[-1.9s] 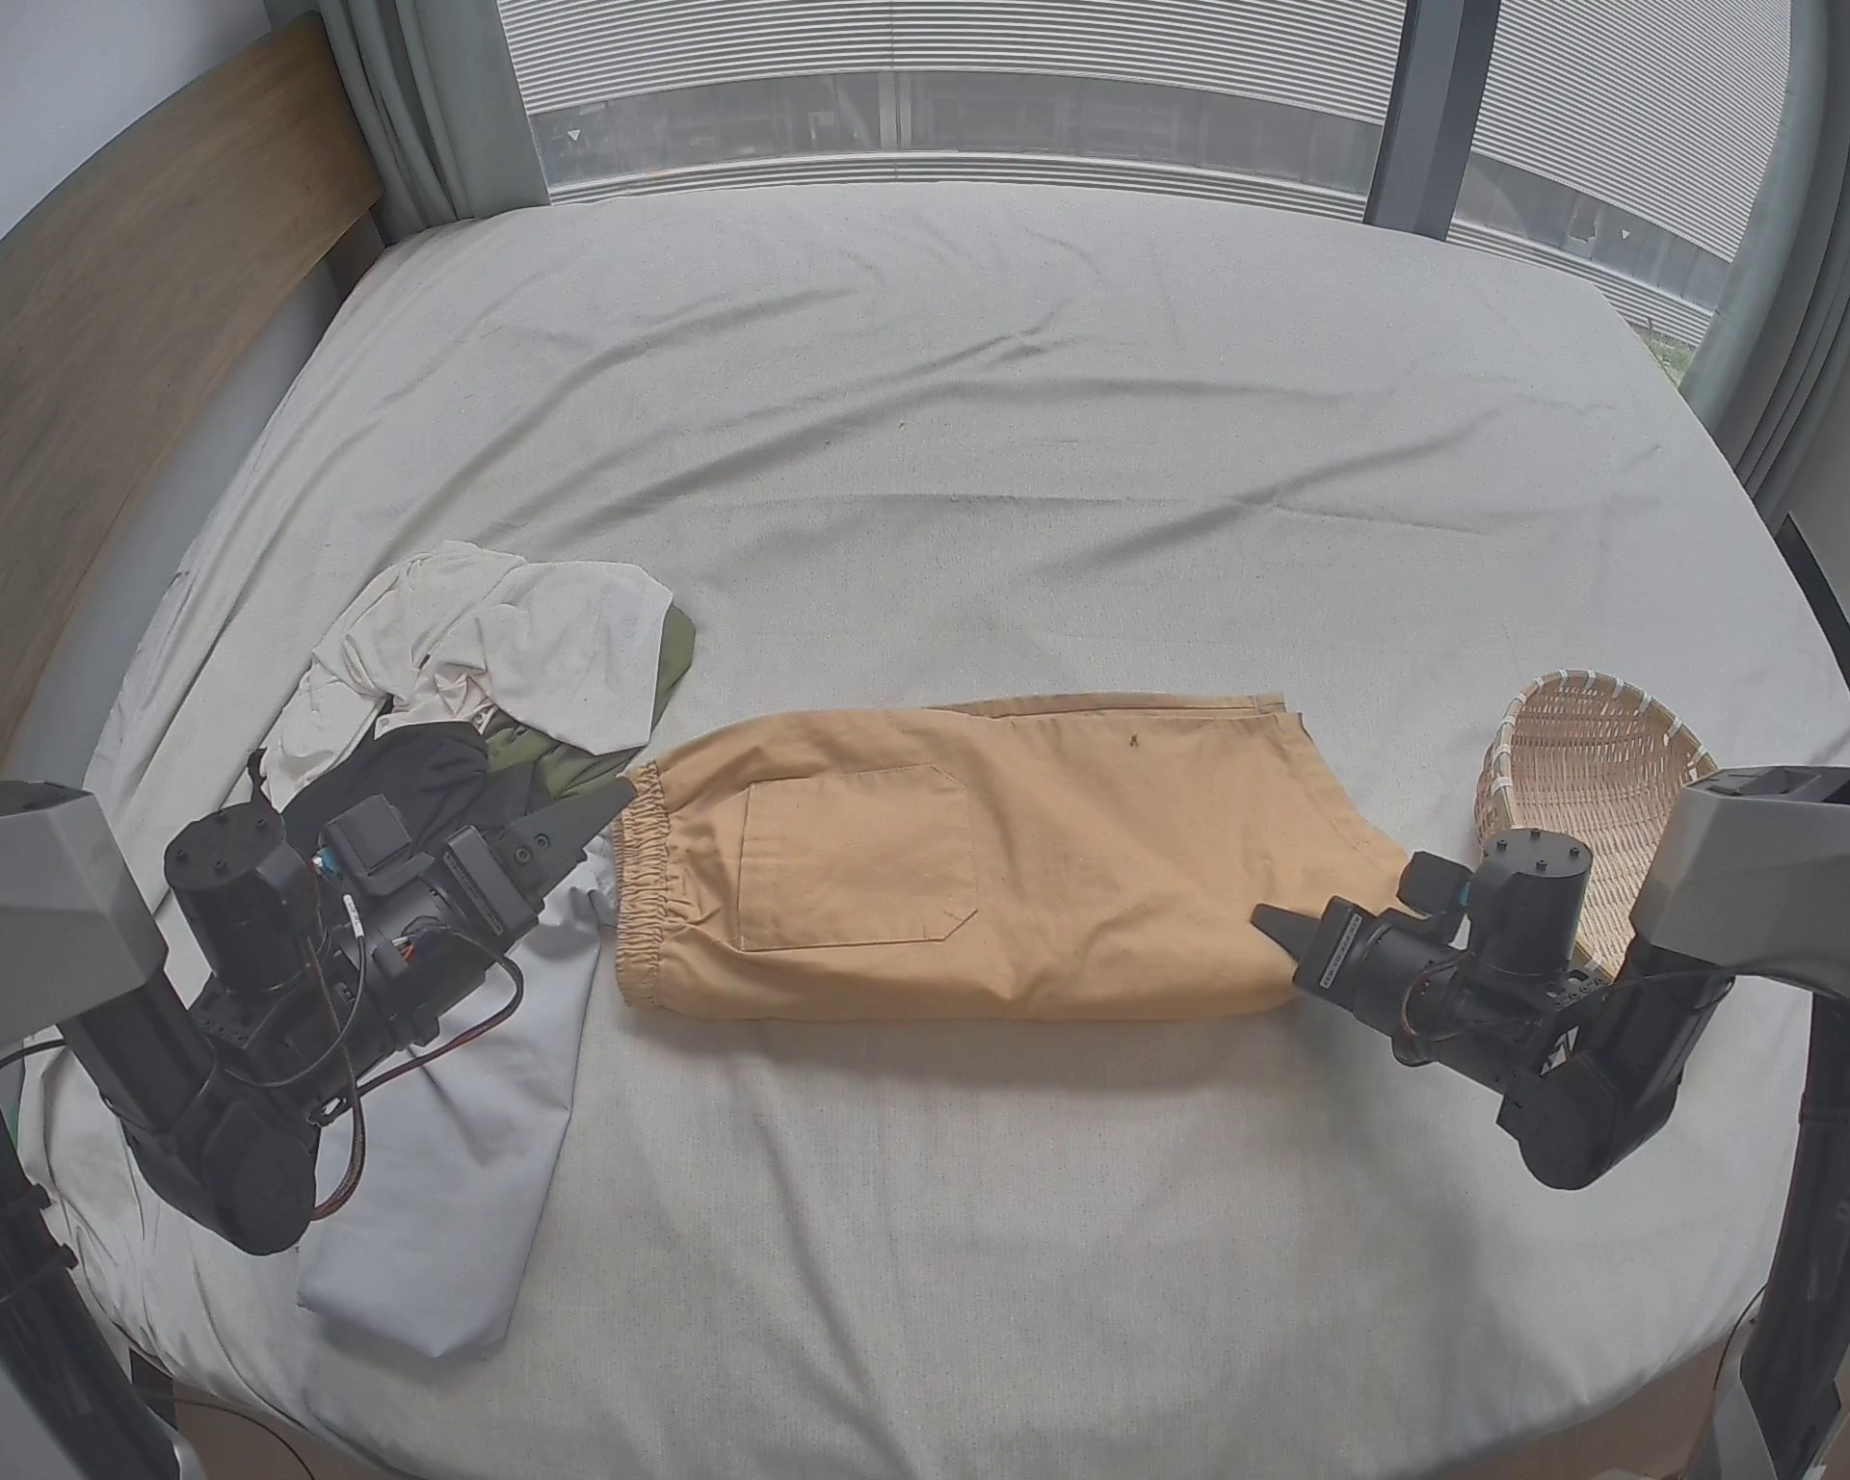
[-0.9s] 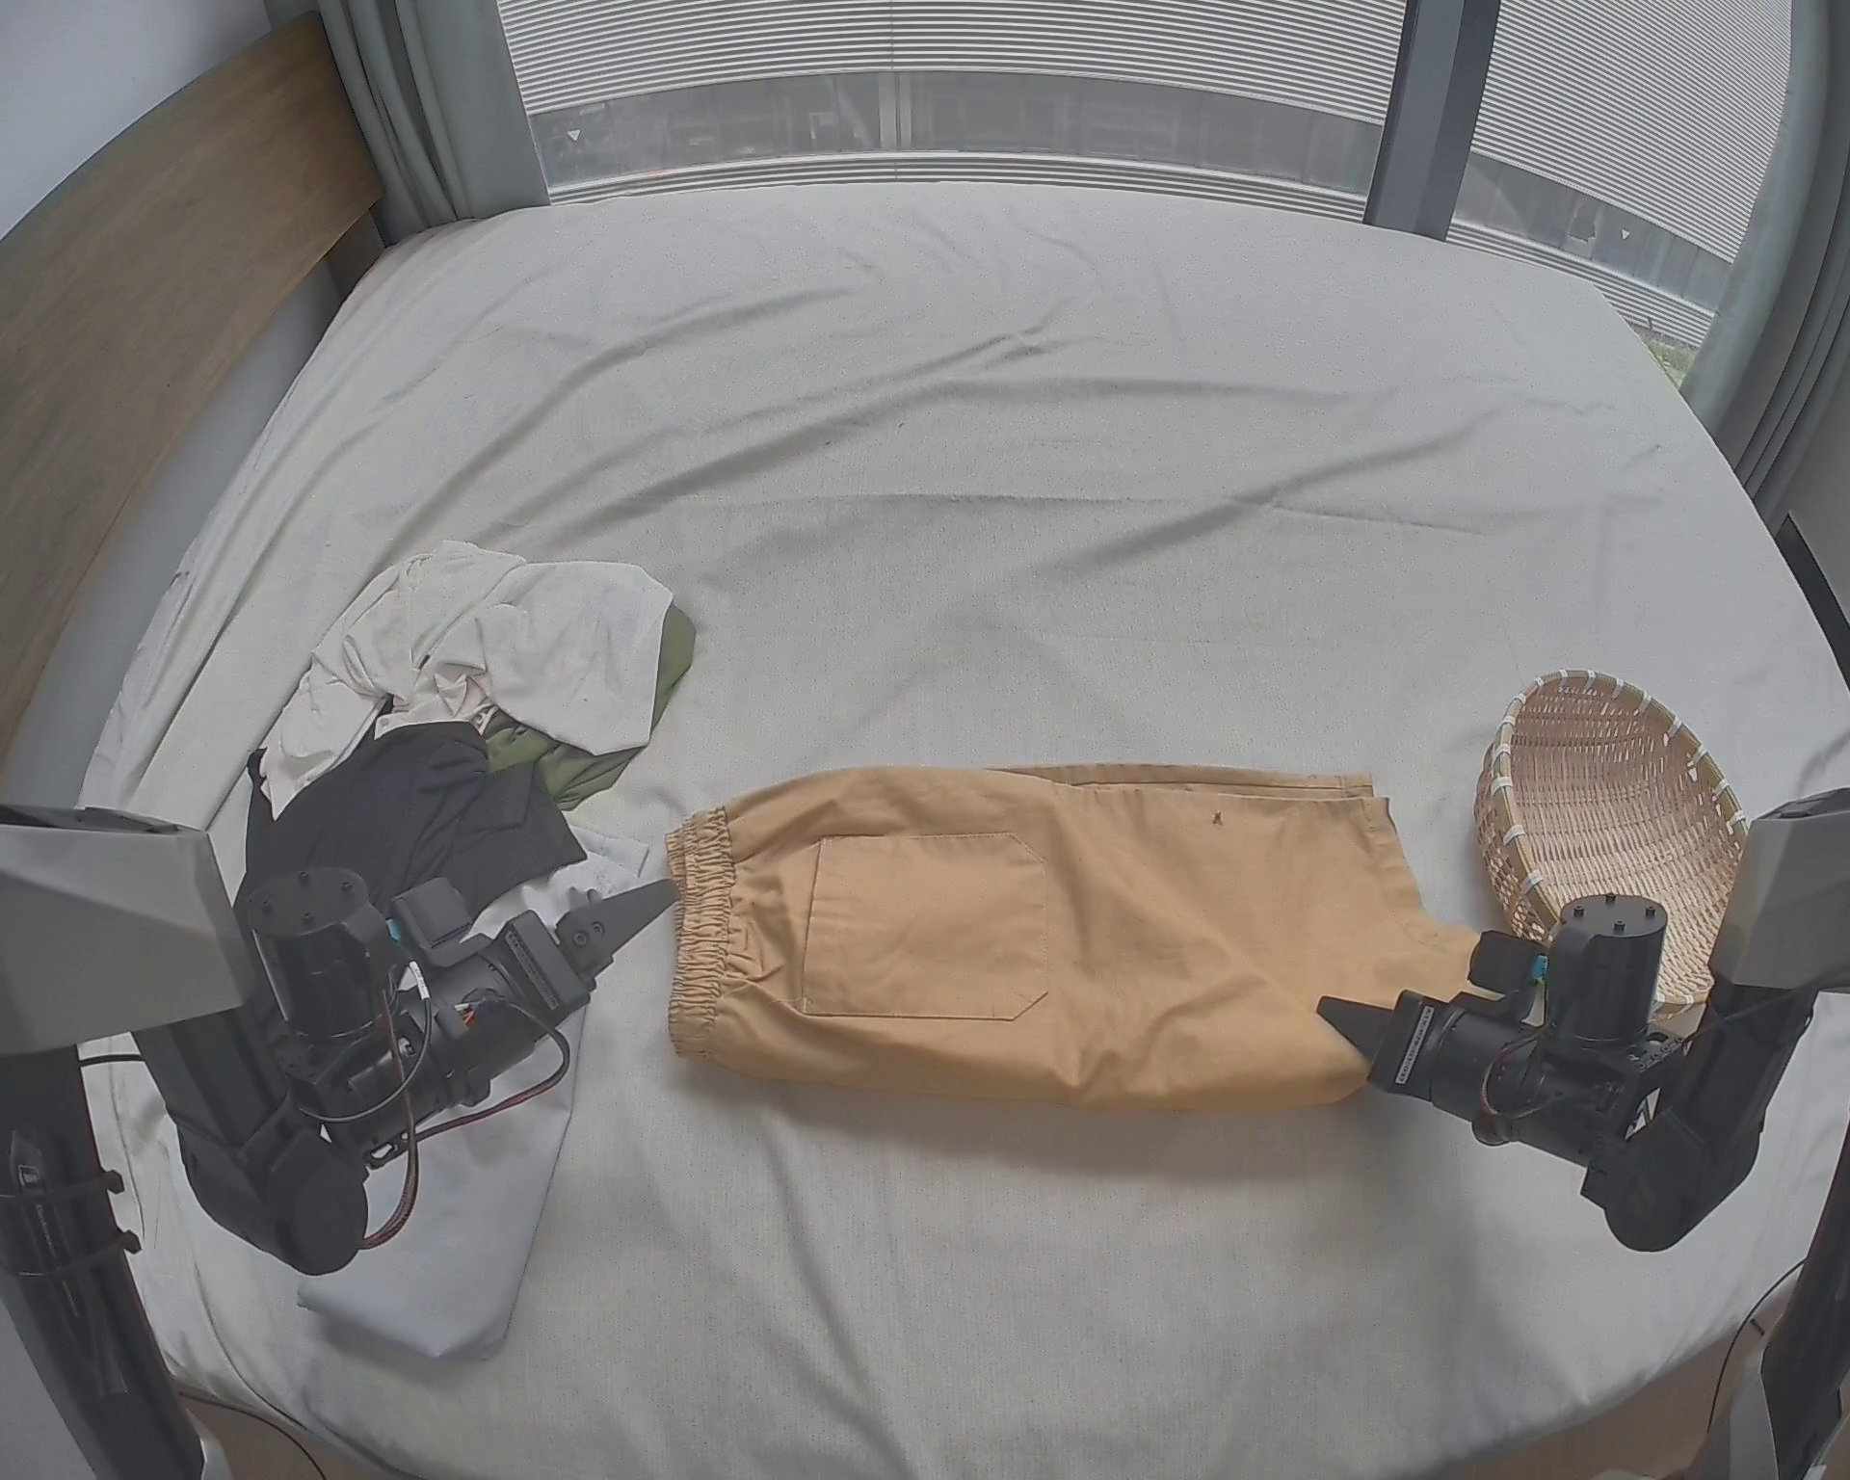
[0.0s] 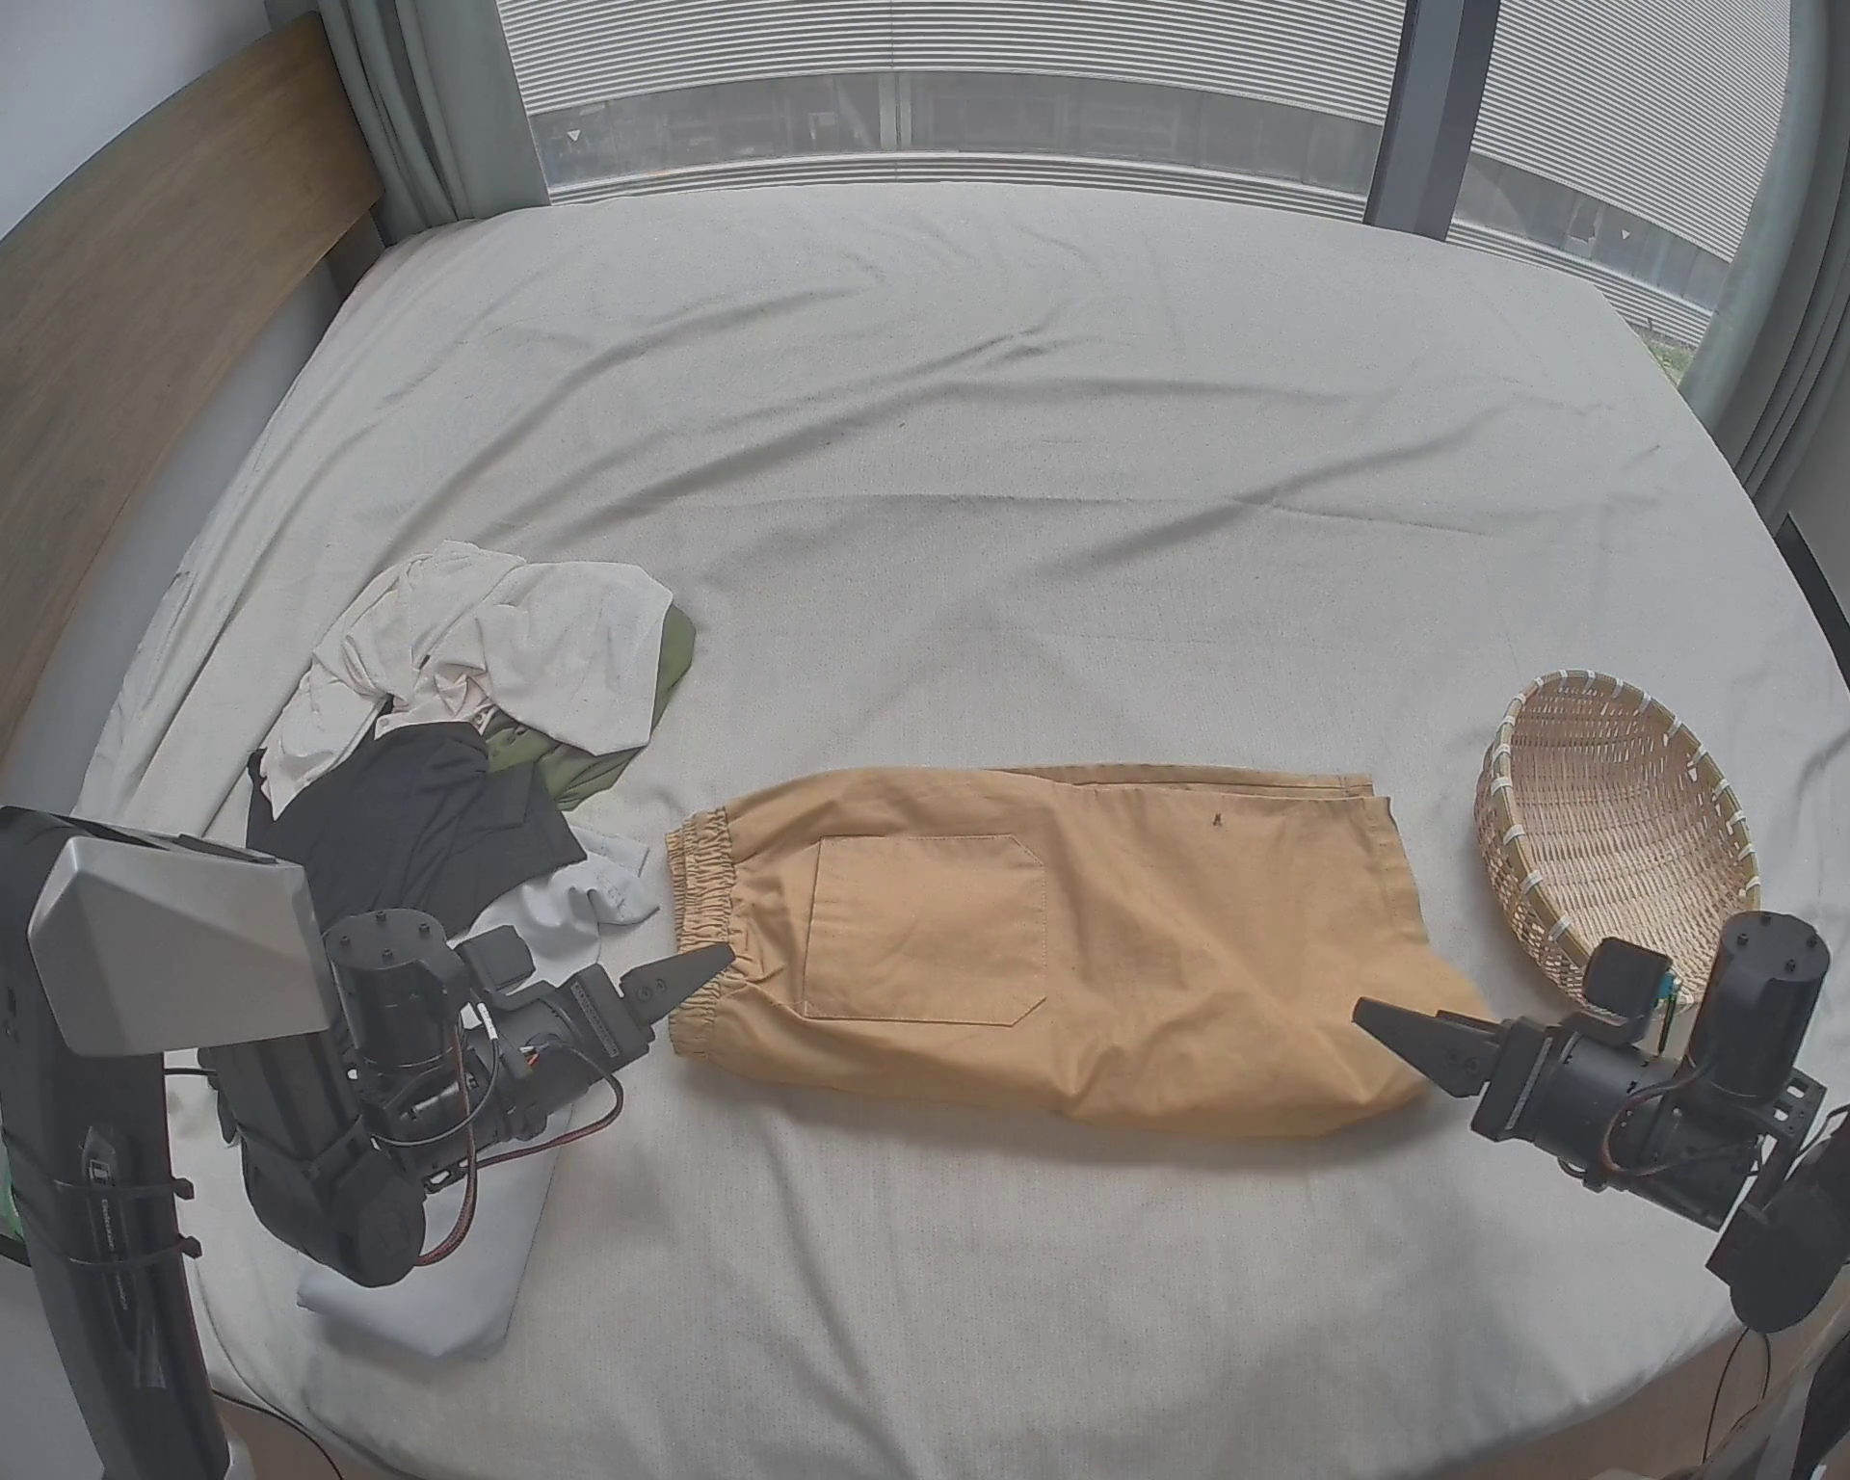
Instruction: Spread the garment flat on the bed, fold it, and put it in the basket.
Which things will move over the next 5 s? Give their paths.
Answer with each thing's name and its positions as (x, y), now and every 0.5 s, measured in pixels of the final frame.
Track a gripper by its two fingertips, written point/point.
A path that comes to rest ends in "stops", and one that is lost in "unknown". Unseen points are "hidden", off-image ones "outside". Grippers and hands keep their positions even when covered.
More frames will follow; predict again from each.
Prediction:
tan shorts: (1069, 948) (1072, 951) (1075, 953) (1075, 954) (1075, 954) (1066, 952) (1027, 963) (992, 967) (993, 965) (1016, 958) (1063, 955)
robot's left gripper: (654, 1000)/(728, 953) (665, 996)/(740, 950) (719, 982)/(799, 939) (691, 983)/(769, 937) (704, 976)/(781, 931) (717, 941)/(728, 934) (662, 943)/(673, 936) (610, 932)/(620, 924) (612, 918)/(622, 910) (691, 863)/(702, 856) (822, 870)/(834, 866)
robot's right gripper: (1376, 996)/(1452, 1006) (1459, 890)/(1518, 912) (1457, 802)/(1512, 837) (1449, 801)/(1505, 837) (1444, 805)/(1501, 841) (1439, 802)/(1496, 837) (1398, 806)/(1447, 824) (1375, 834)/(1428, 853) stops

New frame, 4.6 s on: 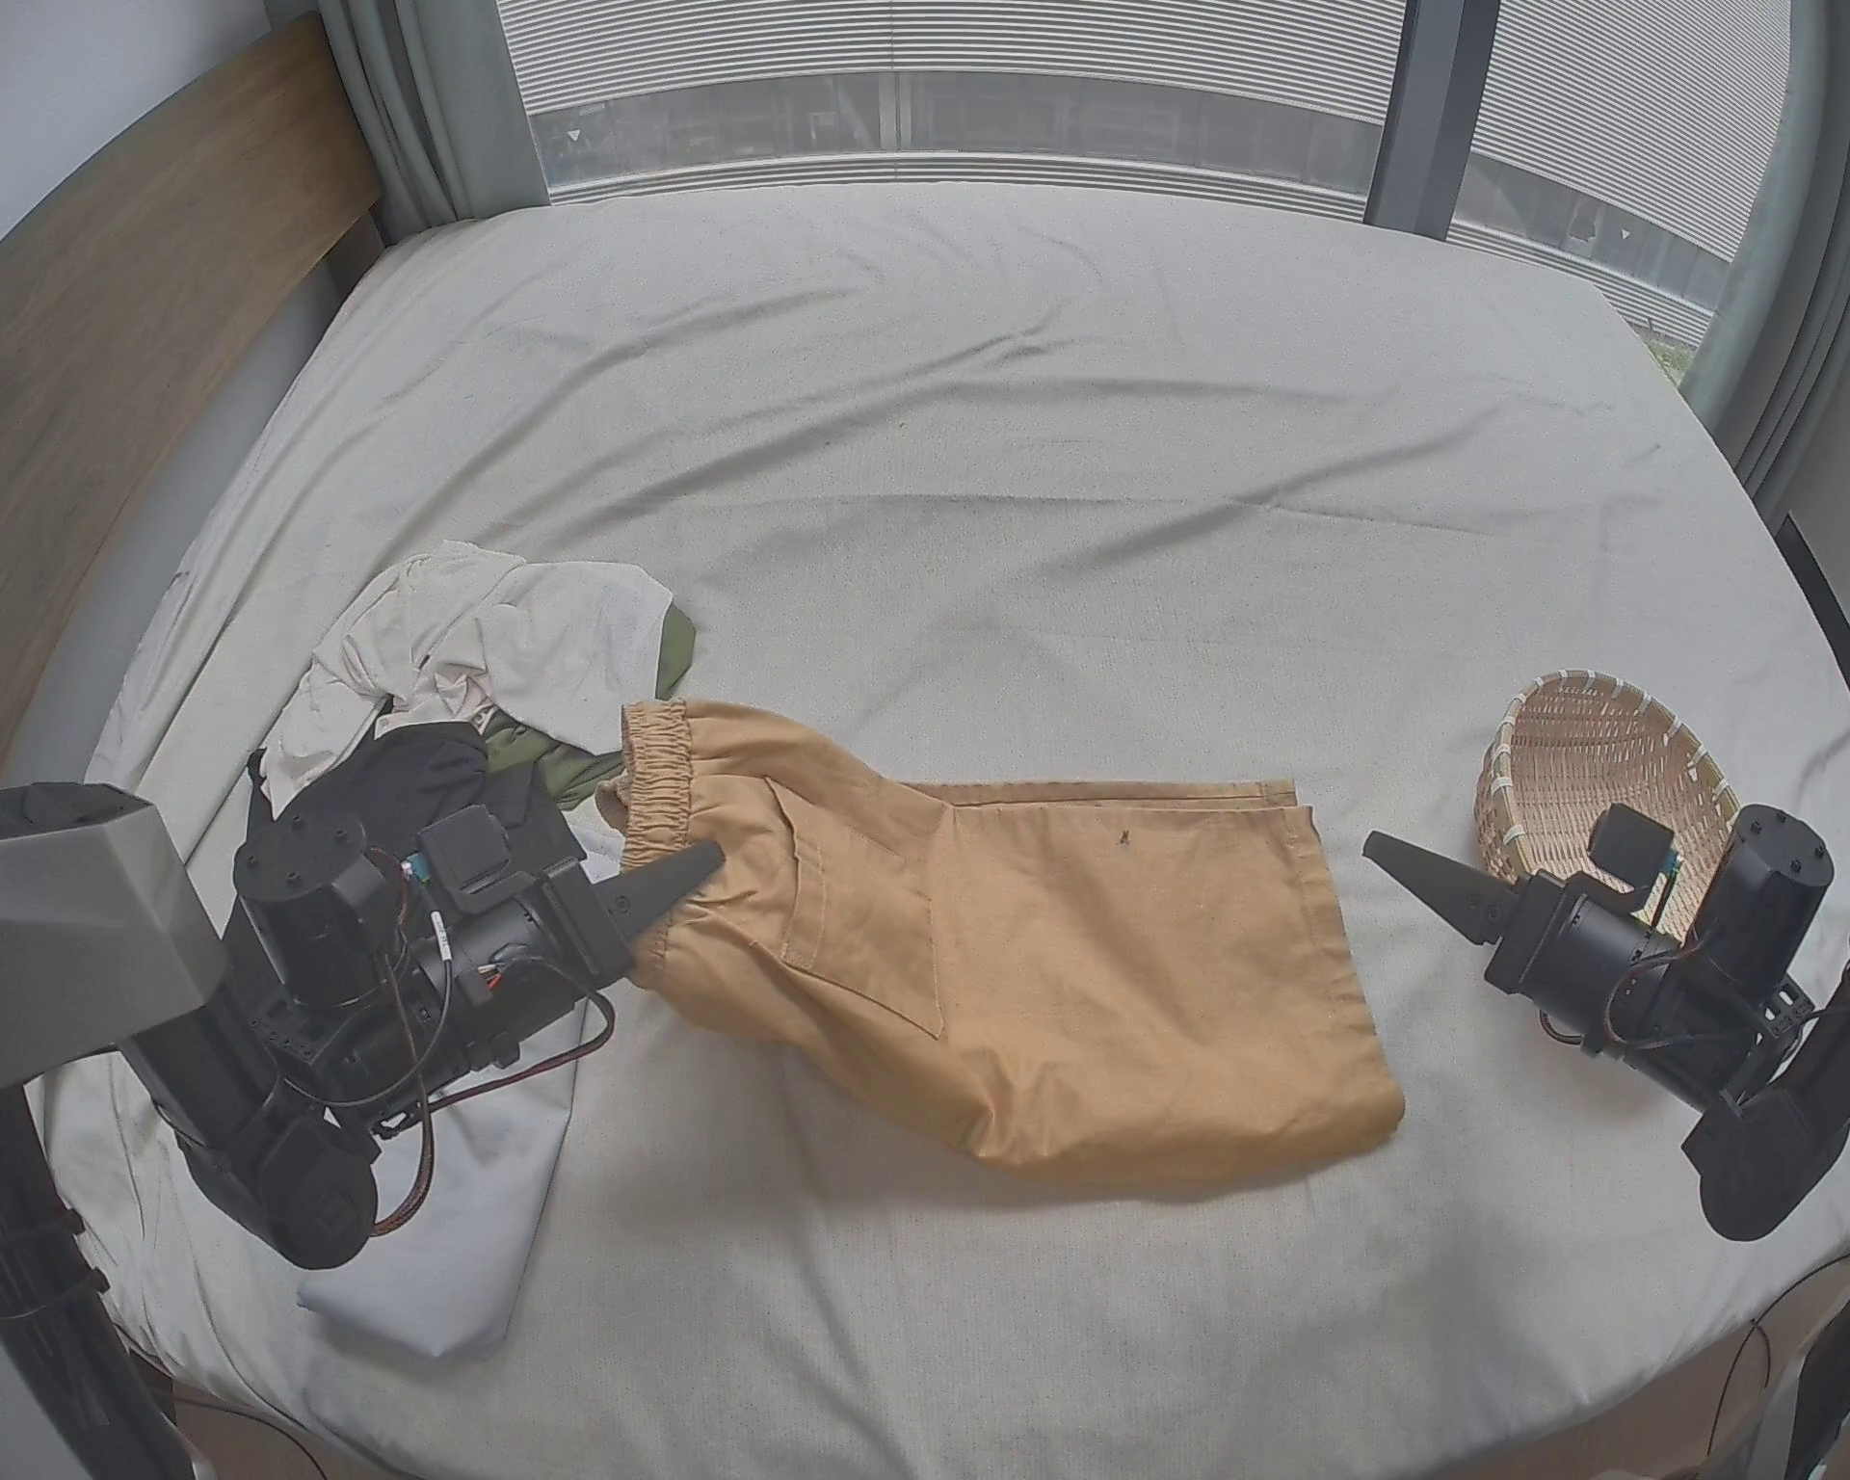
tan shorts: (1020, 957) (1073, 954) (1126, 952) (1163, 952) (1180, 955) (1195, 961) (1201, 970) (1207, 979) stops
robot's left gripper: (715, 857)/(725, 850) (842, 877)/(854, 873) (964, 871)/(978, 868) (1058, 853)/(1072, 850) (1157, 880)/(1172, 878) (1216, 886)/(1231, 885) (1243, 905)/(1259, 903) (1233, 917)/(1279, 913) (1200, 914)/(1307, 902) (1105, 878)/(1215, 864) (793, 751)/(877, 709)
robot's right gripper: (1378, 833)/(1431, 854) (1380, 830)/(1432, 850) (1393, 810)/(1443, 831) (1399, 802)/(1448, 824) (1402, 797)/(1451, 818) (1405, 792)/(1453, 814) (1406, 787)/(1454, 809) (1407, 787)/(1455, 808) (1415, 779)/(1462, 801) (1410, 789)/(1456, 810) (1389, 820)/(1439, 839)

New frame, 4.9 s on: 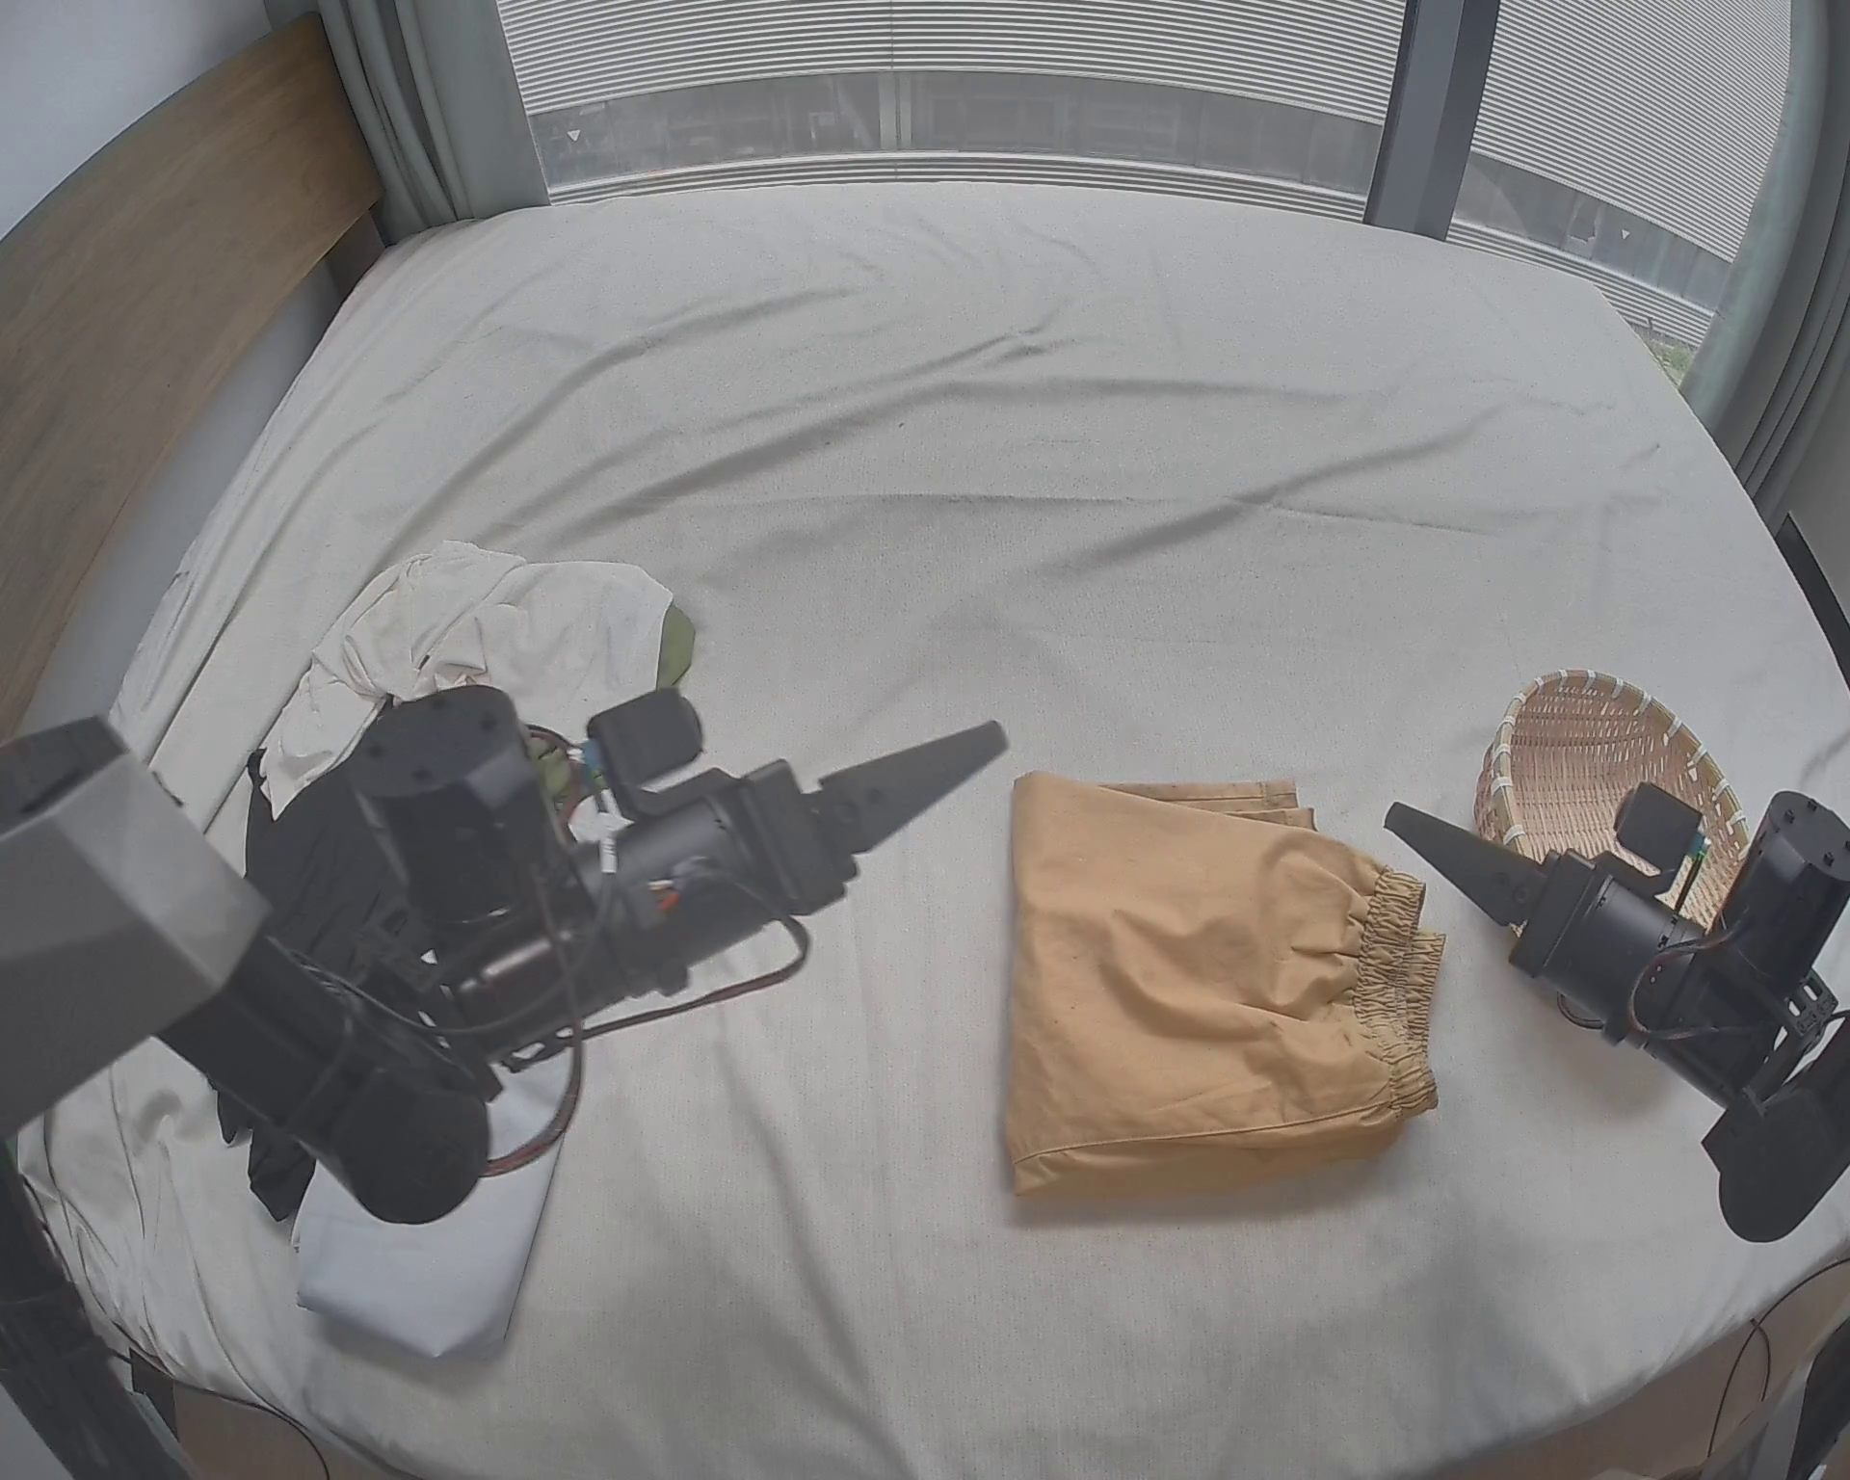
tan shorts: (1211, 986) (1211, 986) (1211, 986) (1211, 986) (1211, 986) (1211, 986) (1211, 986) (1210, 984) (1209, 983) (1185, 974) (1188, 935)
robot's left gripper: (863, 764)/(957, 726) (581, 760)/(634, 731) (514, 840)/(565, 852) (541, 911)/(606, 948) (551, 933)/(617, 969) stops
robot's right gripper: (1397, 810)/(1445, 829) (1367, 854)/(1418, 869) (1369, 902)/(1426, 911) (1367, 989)/(1436, 988) (1394, 1040)/(1475, 1041) (1344, 1080)/(1422, 1102) (1305, 1098)/(1385, 1121) (1266, 1064)/(1345, 1096) (1290, 1078)/(1303, 1083) (1263, 988)/(1277, 992) (1272, 907)/(1283, 908)

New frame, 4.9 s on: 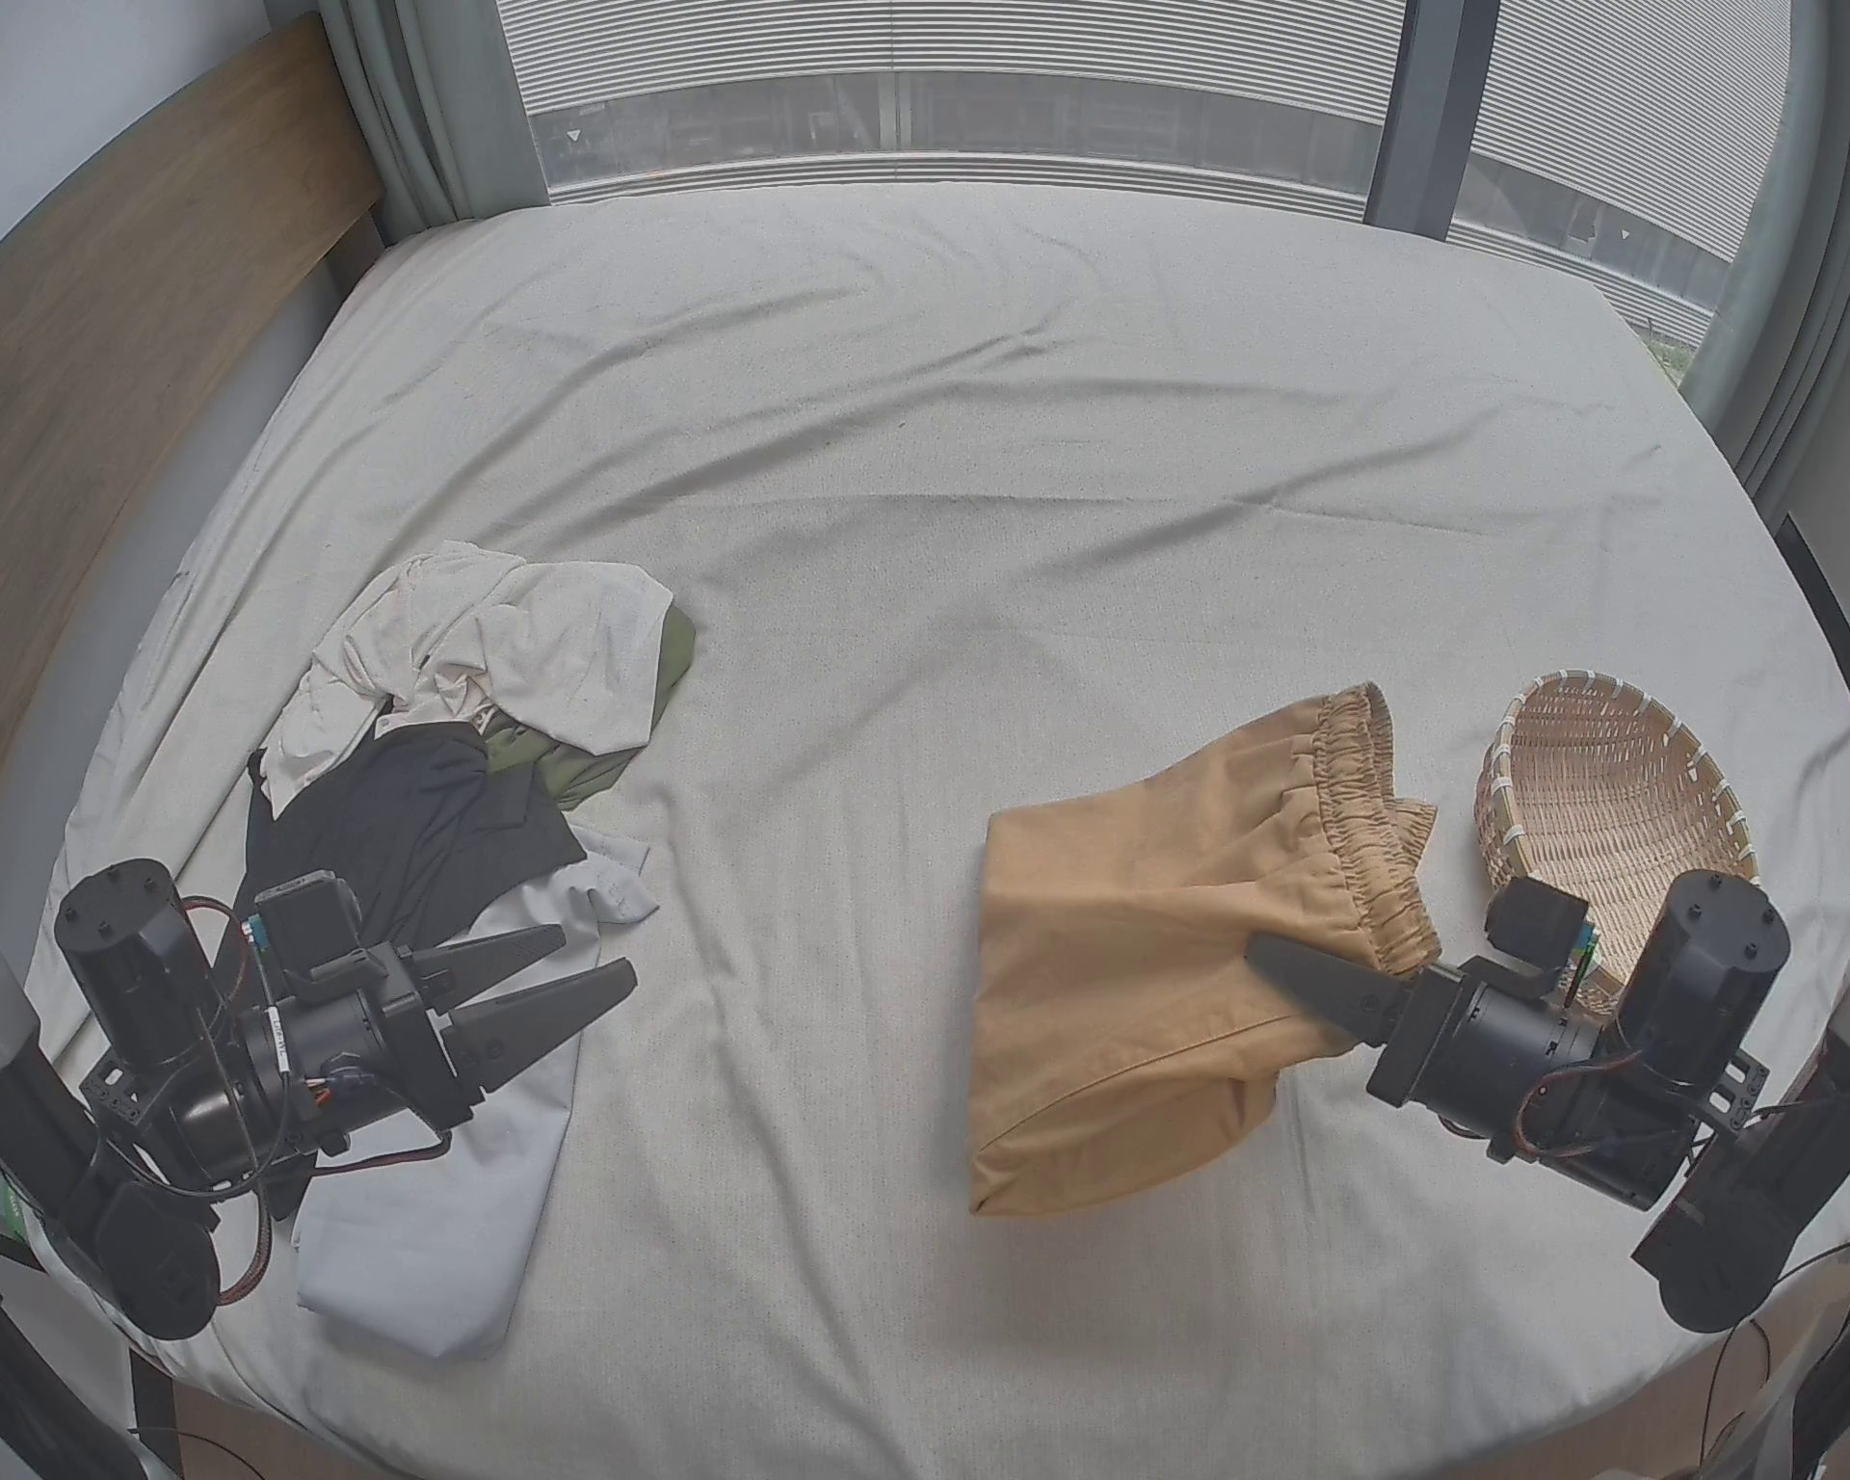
tan shorts: (1182, 948) (1211, 885) (1318, 807) (1425, 730) (1532, 653) (1572, 697) (1612, 740) (1607, 803) (1616, 859) stops
robot's left gripper: (557, 932)/(624, 975) (559, 933)/(626, 977) (563, 935)/(632, 984) (565, 938)/(634, 986) (566, 938)/(635, 987) (571, 941)/(640, 992) (581, 934)/(650, 990) (581, 928)/(650, 986) (585, 926)/(655, 987) (561, 943)/(644, 1020) (426, 997)/(498, 1072)
robot's right gripper: (1262, 928)/(1274, 930) (1312, 850)/(1319, 851) (1403, 739)/(1409, 742) (1510, 651)/(1518, 656) (1613, 602)/(1623, 607) (1687, 649)/(1698, 655) (1706, 723)/(1719, 729) (1697, 741)/(1766, 770) (1644, 734)/(1717, 742) (1468, 867)/(1548, 812) (1525, 1002)/(1596, 913)

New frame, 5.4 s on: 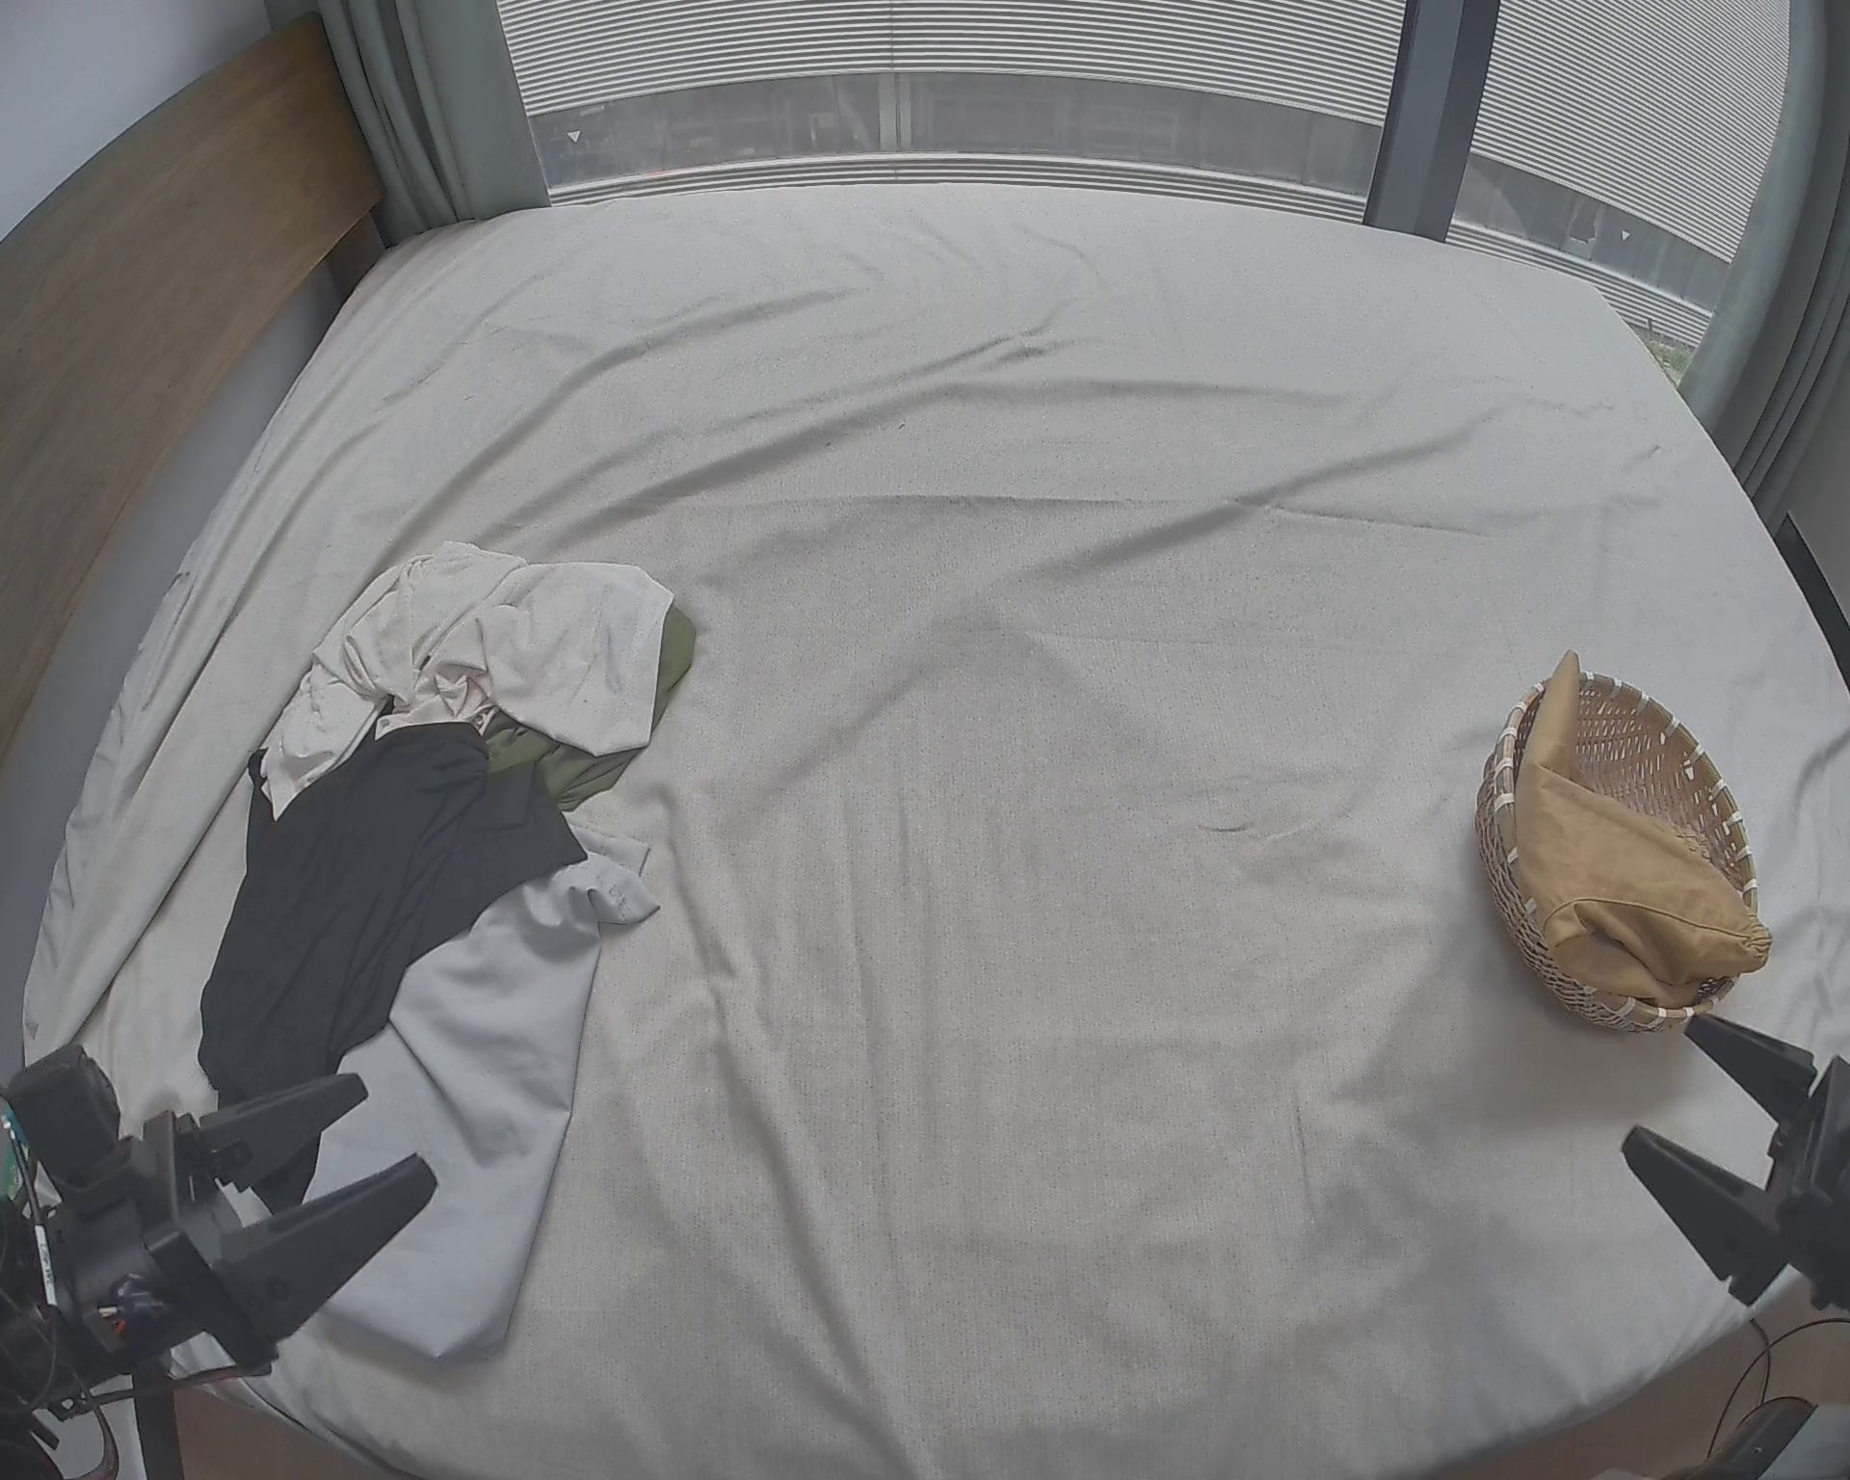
robot's left gripper: (351, 1088)/(414, 1180) (286, 1259)/(342, 1394) (203, 1276)/(277, 1415) (161, 1255)/(249, 1370) (130, 1241)/(229, 1325) (84, 1220)/(195, 1283) (82, 1230)/(201, 1301) (59, 1217)/(171, 1278) (48, 1222)/(172, 1279) (85, 1238)/(214, 1314) (85, 1238)/(215, 1315)
robot's right gripper: (1648, 1133)/(1708, 1024) (1695, 1301)/(1771, 1185) (1740, 1238)/(1838, 1167) stops

